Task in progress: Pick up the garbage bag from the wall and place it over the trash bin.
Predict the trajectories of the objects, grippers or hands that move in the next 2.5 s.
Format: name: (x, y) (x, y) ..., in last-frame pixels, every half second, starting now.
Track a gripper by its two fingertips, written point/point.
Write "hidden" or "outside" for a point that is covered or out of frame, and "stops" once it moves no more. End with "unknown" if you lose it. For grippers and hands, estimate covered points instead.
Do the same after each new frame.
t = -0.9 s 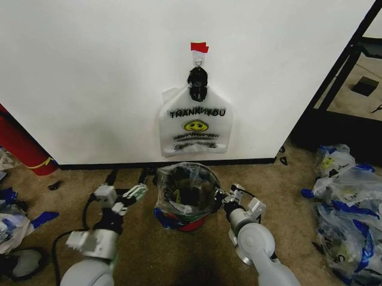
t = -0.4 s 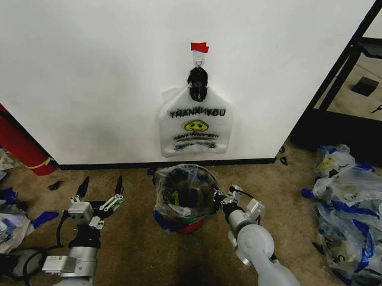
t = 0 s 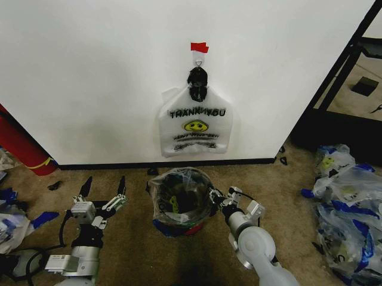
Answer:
robot's left gripper: (93, 178)/(123, 177) (94, 176)/(124, 176) (99, 175)/(129, 175) (107, 173)/(138, 174) stops
robot's right gripper: (215, 189)/(209, 185) (219, 193)/(205, 186) (241, 173)/(219, 174) (281, 175)/(250, 177) (287, 177)/(255, 178) (287, 177)/(255, 178)

